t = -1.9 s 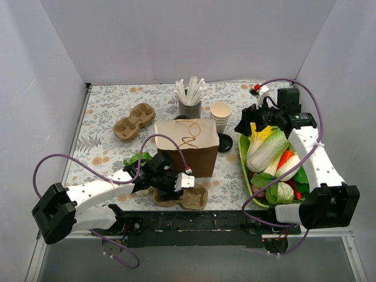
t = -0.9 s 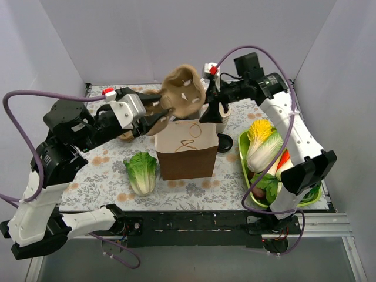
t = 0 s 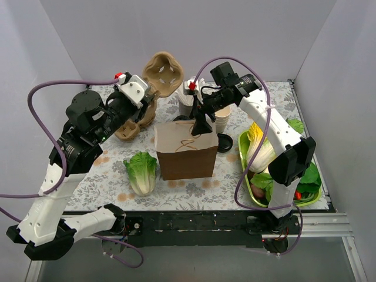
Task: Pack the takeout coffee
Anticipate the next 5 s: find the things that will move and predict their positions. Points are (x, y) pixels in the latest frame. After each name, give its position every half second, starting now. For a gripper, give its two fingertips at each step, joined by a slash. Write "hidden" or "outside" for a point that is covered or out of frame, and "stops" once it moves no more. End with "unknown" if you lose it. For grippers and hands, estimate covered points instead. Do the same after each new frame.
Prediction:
cardboard cup carrier: (154, 88) (158, 94) (160, 96) (158, 95) (158, 95) (160, 98) (167, 110) (176, 131) (182, 136) (186, 134) (185, 137)
brown paper bag: (187, 150) (187, 150) (187, 150) (187, 150) (187, 150) (187, 150) (191, 152) (194, 161) stops
robot's left gripper: (145, 86)/(153, 93) (149, 91)/(157, 98) (151, 93)/(159, 101) (149, 92)/(156, 100) (149, 93)/(157, 100) (151, 95)/(158, 102) (158, 108)/(164, 116) (171, 128)/(174, 139) (178, 134)/(180, 144) (182, 131)/(184, 140) (182, 133)/(184, 143)
robot's right gripper: (191, 134)/(190, 118) (190, 134)/(189, 119) (191, 128)/(191, 110) (189, 134)/(189, 120) (190, 133)/(190, 121) (190, 131)/(190, 126) (192, 130)/(192, 130) (197, 141)/(197, 141) (198, 140)/(198, 140) (197, 142)/(197, 142) (196, 143)/(196, 143)

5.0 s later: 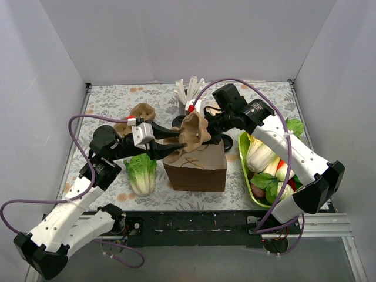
cardboard cup carrier: (184, 137) (185, 144) (187, 147) (188, 149) (188, 150) (190, 149) (194, 152) (195, 151) stops
robot's left gripper: (181, 134)/(184, 144) (180, 141)/(182, 150) (184, 142)/(186, 151) (184, 144)/(185, 153) (185, 145)/(186, 154) (185, 144)/(186, 152) (192, 148)/(192, 156) (191, 145)/(192, 153) (192, 146)/(194, 153) stops
robot's right gripper: (196, 143)/(196, 143) (195, 144)/(195, 144) (195, 145)/(195, 145) (196, 149)/(197, 140) (196, 145)/(199, 129) (208, 130)/(214, 113) (218, 114)/(229, 97) (223, 126)/(234, 109) (226, 139)/(236, 122) (227, 154)/(233, 136) (221, 162)/(221, 153)

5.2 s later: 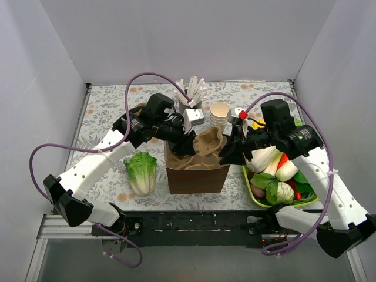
cardboard cup carrier: (196, 149) (196, 149) (196, 149) (195, 153) (191, 154) (188, 157) (187, 160) (185, 164) (185, 166) (186, 166) hidden
brown paper bag: (197, 164) (198, 164) (198, 164) (195, 164) (190, 161) (188, 160) (187, 160) stops
robot's left gripper: (193, 146)/(196, 153) (193, 145)/(195, 152) (191, 145)/(194, 152) (192, 150)/(193, 158) (188, 149)/(189, 157) (187, 157)/(188, 164) (184, 163)/(186, 170) (180, 169)/(182, 175) (180, 169)/(183, 177) (187, 155)/(194, 172) (195, 142)/(202, 162)
robot's right gripper: (218, 162)/(218, 155) (212, 161)/(211, 157) (212, 166)/(212, 166) (218, 151)/(218, 130) (236, 118)/(250, 99) (239, 111)/(254, 96) (237, 114)/(250, 100) (236, 118)/(249, 104) (237, 120)/(250, 106) (221, 132)/(230, 119) (216, 133)/(223, 121)

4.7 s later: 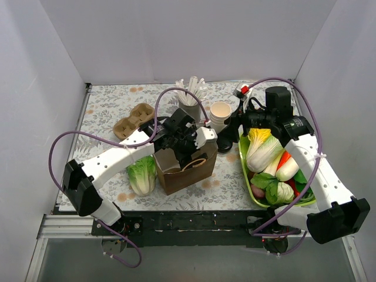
cardboard cup carrier: (186, 166) hidden hidden hidden hidden hidden hidden hidden hidden hidden (158, 155)
brown paper bag: (185, 160) (184, 159) (183, 159) (183, 159) (183, 159) (183, 159) (183, 159) (183, 159) (183, 159) (180, 158) (166, 155)
green lettuce head: (141, 173) (141, 173) (141, 173) (141, 173) (141, 173) (138, 175) (131, 171) (125, 172) stops
robot's left gripper: (189, 152)/(196, 171) (201, 122)/(210, 144) (161, 105)/(177, 122) (162, 135)/(174, 150) (125, 113)/(147, 121) (123, 164)/(136, 167) (113, 167)/(114, 167) (110, 129)/(127, 138) (160, 117)/(170, 130) (166, 139)/(167, 140) (144, 134)/(145, 136)
robot's right gripper: (217, 134)/(224, 122) (217, 127)/(224, 115) (214, 123)/(221, 111) (208, 118)/(214, 106) (208, 120)/(213, 108) (208, 123)/(213, 112) (208, 125)/(213, 114) (209, 124)/(213, 112) (211, 124)/(216, 112) stops

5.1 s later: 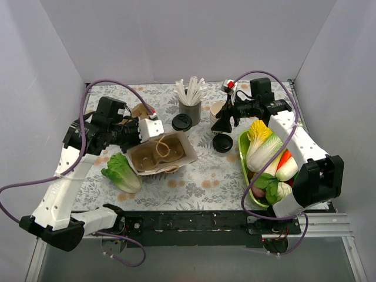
brown paper bag: (162, 153) (161, 157) (162, 157) (171, 146) (171, 146) (168, 145) (165, 145) (164, 150) (171, 160) (170, 160) (162, 158)
robot's left gripper: (142, 140)/(142, 142) (139, 155)/(140, 156) (151, 140)/(151, 141) (153, 126)/(163, 140) (154, 116)/(167, 126) (160, 130)/(161, 131) (157, 120)/(158, 121) (152, 125)/(154, 127) (144, 120)/(159, 131) (153, 133)/(162, 140) (144, 144)/(145, 145)
robot's right gripper: (211, 128)/(216, 116) (211, 128)/(215, 117) (206, 118)/(210, 107) (205, 117)/(208, 108) (203, 123)/(201, 105) (189, 144)/(188, 143) (176, 141)/(176, 141) (173, 144)/(173, 144) (174, 143)/(170, 125) (192, 113)/(194, 101) (186, 117)/(188, 108)

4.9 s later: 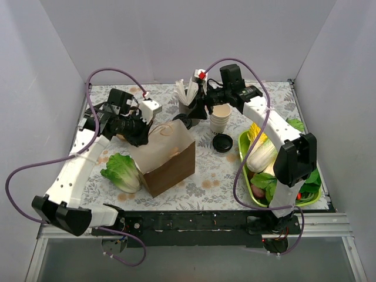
brown paper bag: (163, 159) (155, 151) (152, 147) stops
coffee cup with black lid: (182, 126) (182, 126) (182, 126) (181, 126) (181, 127) (180, 128) (187, 134) (202, 148) (215, 168) (217, 169) (217, 170)
robot's left gripper: (147, 142)/(148, 142) (131, 148)/(135, 150) (123, 141)/(140, 154) (124, 140)/(141, 153) (124, 140)/(141, 153) (126, 141)/(142, 153) (127, 142)/(143, 155) (129, 142)/(145, 154) (132, 142)/(147, 154) (133, 141)/(149, 153) (136, 135)/(153, 146)
robot's right gripper: (187, 116)/(189, 107) (183, 120)/(186, 111) (182, 121)/(188, 106) (178, 126)/(184, 111) (178, 129)/(184, 114) (176, 129)/(182, 115) (183, 134)/(188, 120) (204, 151)/(203, 136) (221, 173)/(210, 158) (224, 173)/(212, 156) (217, 154)/(224, 136)

